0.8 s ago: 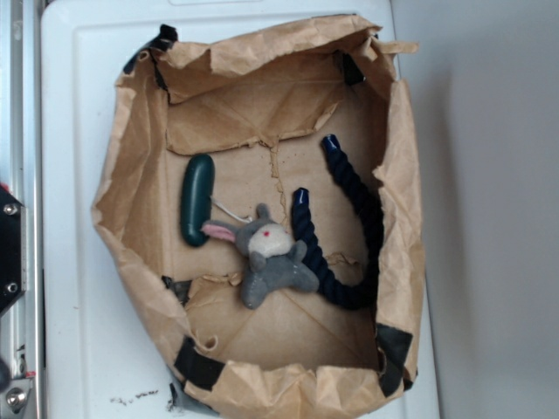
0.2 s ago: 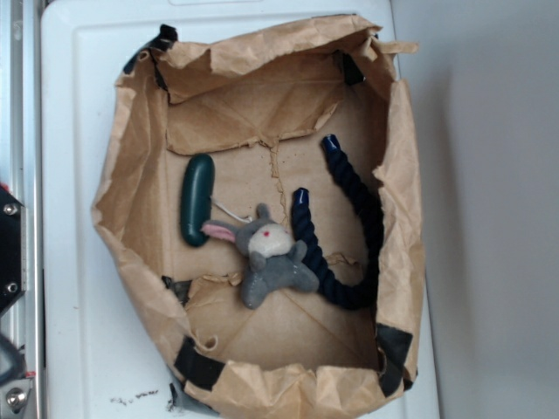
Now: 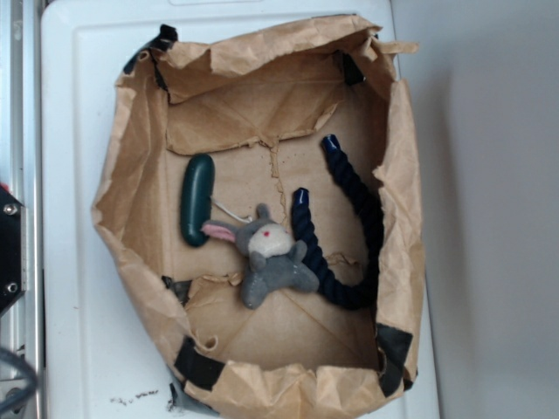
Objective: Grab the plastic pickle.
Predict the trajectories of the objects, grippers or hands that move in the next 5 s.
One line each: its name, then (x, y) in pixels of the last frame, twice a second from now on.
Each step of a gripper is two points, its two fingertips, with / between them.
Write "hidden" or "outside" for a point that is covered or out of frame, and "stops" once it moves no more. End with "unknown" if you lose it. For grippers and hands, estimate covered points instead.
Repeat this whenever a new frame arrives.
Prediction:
gray plush bunny: (269, 258) (269, 258) (269, 258) hidden hidden hidden (269, 258) (269, 258) (269, 258) (267, 259) (265, 268)
robot gripper: outside outside (188, 201)/(188, 279) (253, 199)/(253, 276) (278, 193)/(282, 269) (273, 158)/(290, 227) (248, 133)/(283, 189) (228, 146)/(273, 194) (213, 152)/(260, 197) (182, 162)/(232, 208) (159, 177)/(212, 222)

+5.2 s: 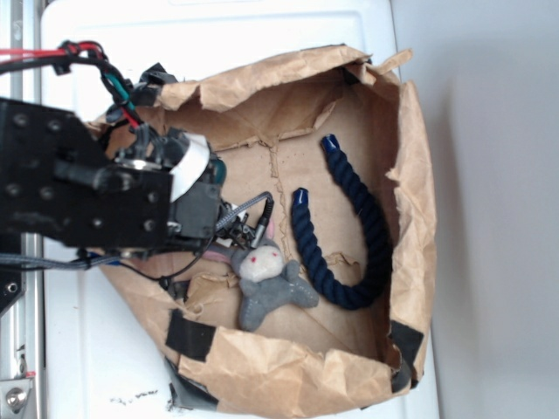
green plastic pickle: (204, 201) hidden hidden hidden (224, 210) (224, 210) (224, 210) (224, 210) (220, 210) (223, 211) (230, 217)
gray plush bunny: (266, 277) (266, 277) (267, 278) (275, 279) (276, 279) (276, 279) (276, 279) (276, 279) (275, 281) (273, 284) (274, 287)
robot gripper: (157, 182)/(210, 225) (171, 176)/(222, 220) (190, 176)/(239, 220) (206, 175)/(252, 226) (218, 170)/(257, 229) (218, 154)/(256, 211) (214, 161)/(259, 207) (207, 165)/(254, 202) (203, 175)/(252, 204) (210, 184)/(247, 203) (222, 193)/(253, 208)

